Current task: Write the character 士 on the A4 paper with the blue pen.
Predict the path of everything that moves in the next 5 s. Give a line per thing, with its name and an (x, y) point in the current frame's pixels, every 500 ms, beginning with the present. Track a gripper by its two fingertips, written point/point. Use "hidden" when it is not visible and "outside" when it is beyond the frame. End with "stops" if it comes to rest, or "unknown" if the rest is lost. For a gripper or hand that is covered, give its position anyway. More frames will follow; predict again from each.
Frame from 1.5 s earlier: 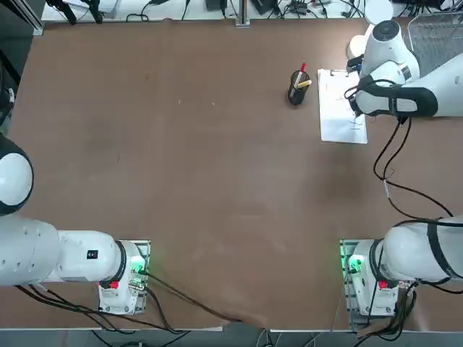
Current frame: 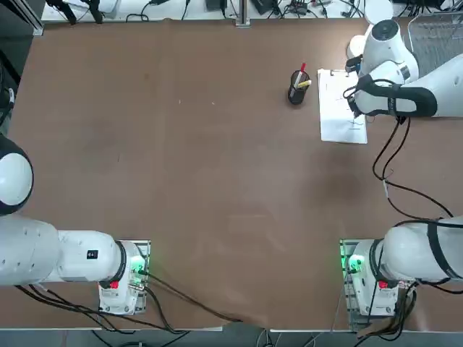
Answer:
blue pen: (357, 116) (357, 115) (357, 114) (357, 115) (358, 117) (359, 119) (359, 121) (358, 123) (358, 125) stops
right gripper: (356, 117)/(362, 116) (356, 116)/(361, 115) (355, 115)/(361, 114) (356, 115)/(362, 115) (357, 118)/(363, 117) (358, 120)/(364, 119) (357, 122)/(363, 121) (357, 125)/(363, 123) (357, 127)/(363, 126) (356, 129)/(362, 128) (356, 131)/(362, 130)

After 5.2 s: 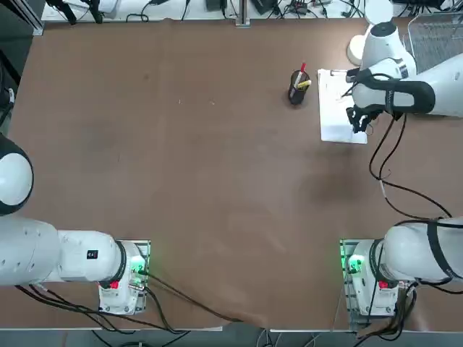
blue pen: (357, 129) (356, 120) (351, 92) (346, 64) (337, 53) (325, 57) (313, 61) (307, 68) (304, 77) (302, 85) (302, 86)
right gripper: (356, 132)/(362, 131) (354, 122)/(360, 121) (349, 96)/(355, 95) (343, 70)/(350, 69) (335, 58)/(342, 58) (324, 60)/(330, 60) (312, 62)/(319, 63) (306, 67)/(312, 68) (303, 74)/(309, 75) (301, 77)/(308, 78) (301, 68)/(314, 70)

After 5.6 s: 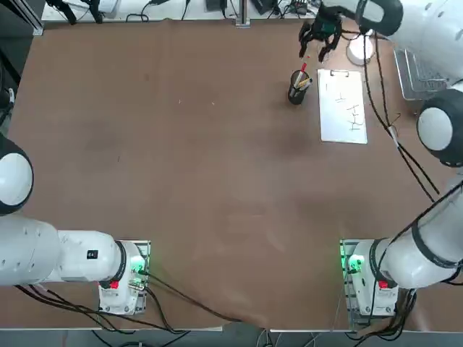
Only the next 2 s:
right gripper: (301, 56)/(320, 61) (309, 35)/(331, 37) (327, 18)/(351, 18) (341, 12)/(366, 12) outside

